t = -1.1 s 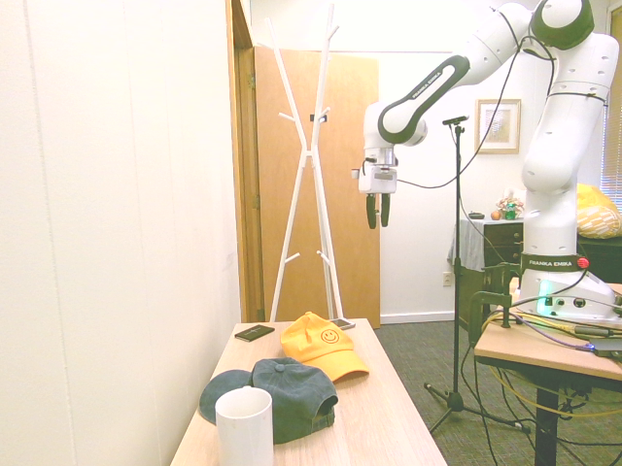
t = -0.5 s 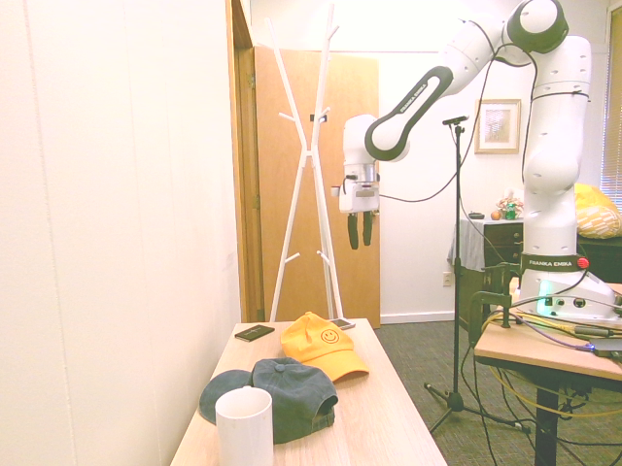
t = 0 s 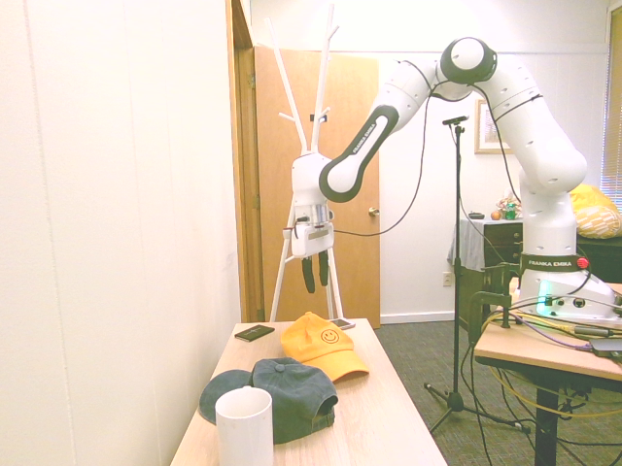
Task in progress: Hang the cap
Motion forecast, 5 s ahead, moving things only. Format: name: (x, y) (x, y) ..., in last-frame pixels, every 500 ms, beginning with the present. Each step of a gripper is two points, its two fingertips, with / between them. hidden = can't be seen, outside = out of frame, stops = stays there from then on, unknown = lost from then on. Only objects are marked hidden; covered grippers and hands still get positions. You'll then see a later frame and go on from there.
yellow smiley cap: (323, 349) (323, 349) (323, 349) (323, 349) (323, 349) (324, 346) (325, 343) (319, 308) (313, 248) (310, 194) (316, 167)
robot gripper: (311, 292)/(325, 285) (301, 314)/(314, 304) (300, 323)/(312, 313) (305, 322)/(316, 311) (308, 320)/(316, 312) (312, 316)/(316, 312) (315, 313)/(317, 311) (312, 275)/(314, 273) (307, 219)/(309, 217) (308, 169)/(310, 167) (314, 143)/(316, 141)

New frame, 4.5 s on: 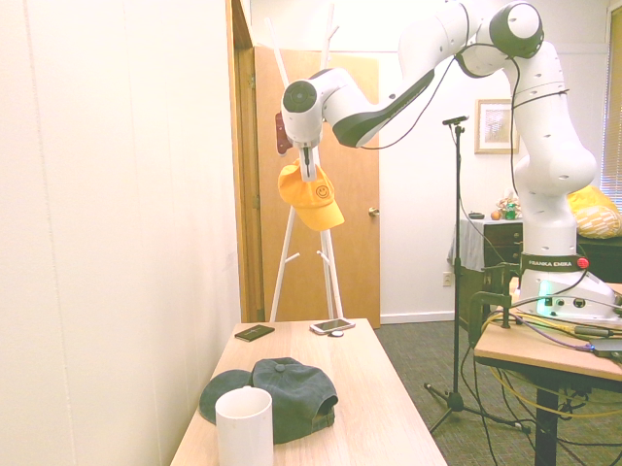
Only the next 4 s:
yellow smiley cap: (310, 194) (316, 167) (322, 140) (328, 113) (326, 132) (323, 138) (321, 140) (321, 144) (321, 146)
robot gripper: (308, 169)/(310, 167) (314, 143)/(316, 141) (319, 117)/(321, 116) (325, 91)/(327, 90) (325, 110)/(327, 109) (324, 119)/(326, 114) (324, 122)/(326, 111) (324, 124)/(326, 110) (319, 120)/(322, 106)

